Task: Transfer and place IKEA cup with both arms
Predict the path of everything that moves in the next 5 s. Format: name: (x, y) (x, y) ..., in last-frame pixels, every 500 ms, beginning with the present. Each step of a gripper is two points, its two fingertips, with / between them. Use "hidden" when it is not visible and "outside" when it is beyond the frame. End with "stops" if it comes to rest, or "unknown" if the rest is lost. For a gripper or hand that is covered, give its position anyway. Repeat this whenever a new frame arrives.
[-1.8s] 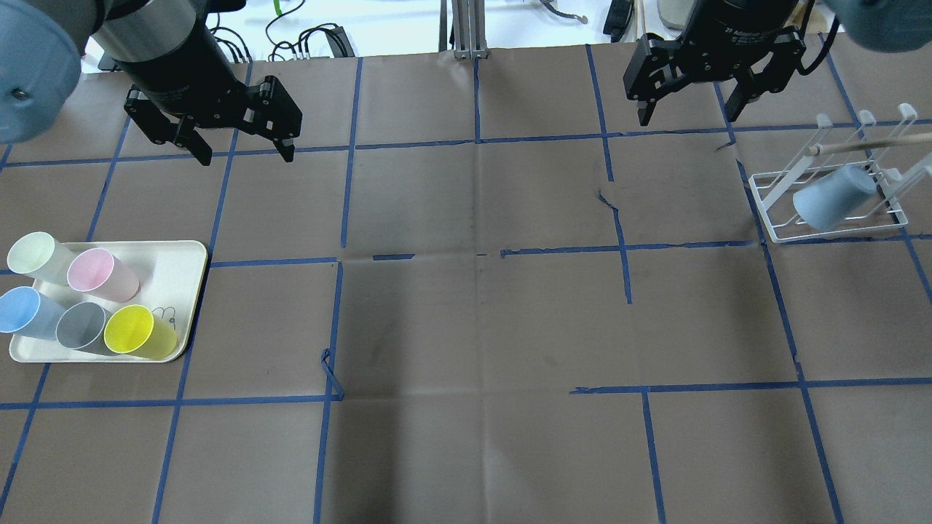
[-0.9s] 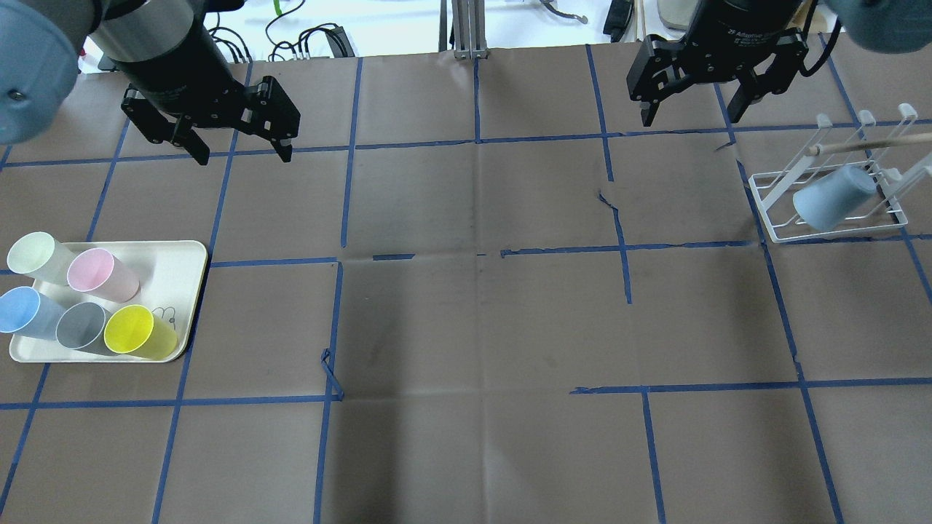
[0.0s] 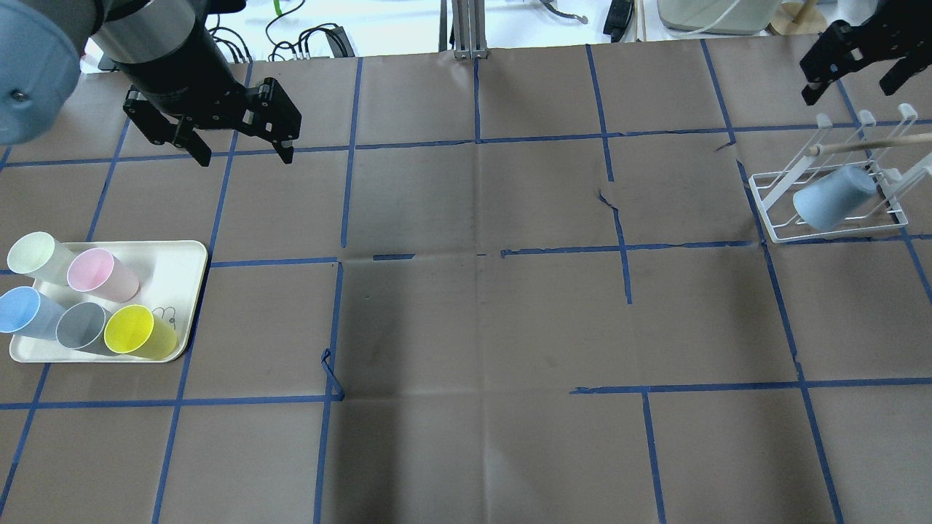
light blue cup: (834, 196) (834, 196) (834, 196) (834, 196) (834, 196) (834, 196) (836, 196) (838, 194) (840, 193) (854, 185) (877, 172)
robot's right gripper: (814, 92)/(886, 82) (886, 113)/outside (861, 152)/(918, 141) (838, 173)/(894, 163) (827, 183)/(882, 173) (823, 188)/(877, 179) (822, 189)/(873, 180) (827, 187)/(869, 180) (835, 181)/(874, 174) (851, 173)/(892, 164) (883, 156)/(929, 146)

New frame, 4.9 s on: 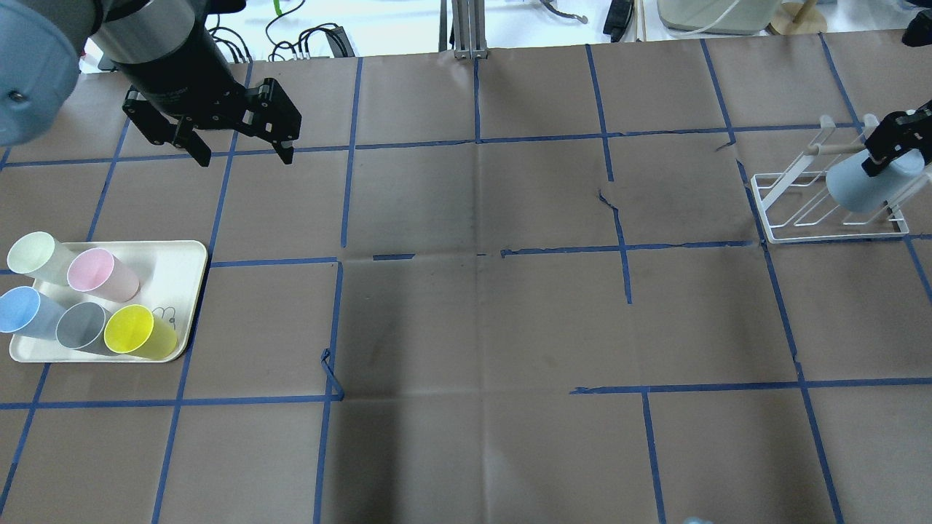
light blue cup: (872, 176) (899, 151) (804, 156) (647, 166) (502, 167) (437, 163) (415, 158) (392, 153) (385, 153) (382, 157) (378, 162)
robot's left gripper: (212, 161)/(287, 158) (219, 163)/(292, 160) (201, 195)/(258, 172) (236, 191)/(264, 145) (296, 152)/(301, 87) (372, 119)/(371, 46) (369, 139)/(373, 72) (368, 152)/(375, 94) (377, 136)/(381, 112) (378, 123)/(378, 121) (377, 119)/(377, 118)
robot's right gripper: (873, 162)/(919, 153) (917, 127)/outside (821, 131)/(853, 143) (670, 140)/(684, 165) (522, 150)/(530, 184) (416, 142)/(427, 181) (407, 141)/(418, 180) (409, 140)/(419, 179) (409, 140)/(420, 179) (409, 139)/(420, 178) (422, 121)/(435, 178)

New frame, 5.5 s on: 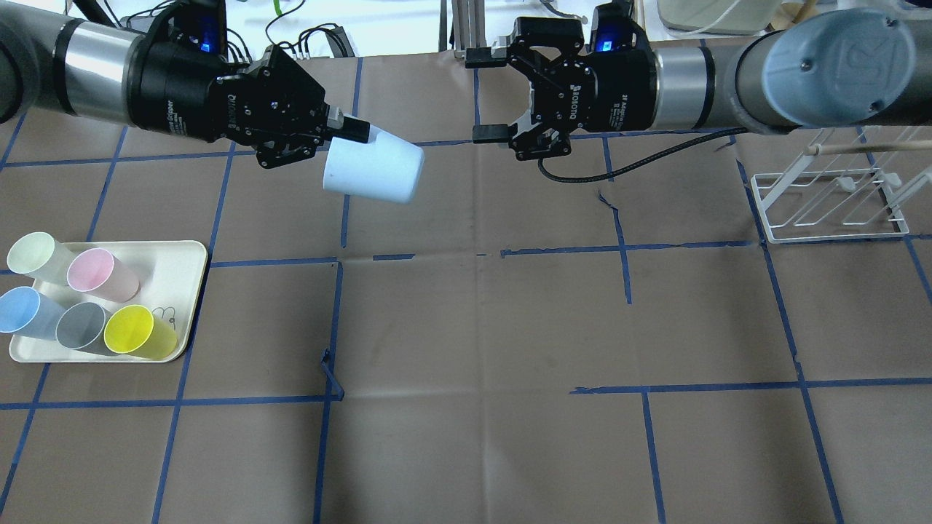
light blue cup: (374, 166) (306, 203) (238, 241) (187, 243) (163, 252) (151, 260) (156, 268) stops
robot's left gripper: (370, 136)/(371, 134) (324, 197)/(325, 196) (257, 229)/(259, 228) (208, 229)/(210, 229) (182, 239)/(183, 239) (170, 248)/(172, 248) (173, 257)/(175, 257) (171, 262)/(173, 262) (164, 264)/(182, 262) (137, 257)/(187, 252) (125, 230)/(187, 223)
robot's right gripper: (464, 62)/(472, 131) (516, 106)/(537, 158) (571, 153)/(624, 172) (639, 136)/(712, 140) (667, 125)/(747, 125) (640, 123)/(719, 121) (640, 121)/(718, 120) (652, 118)/(730, 118) stops

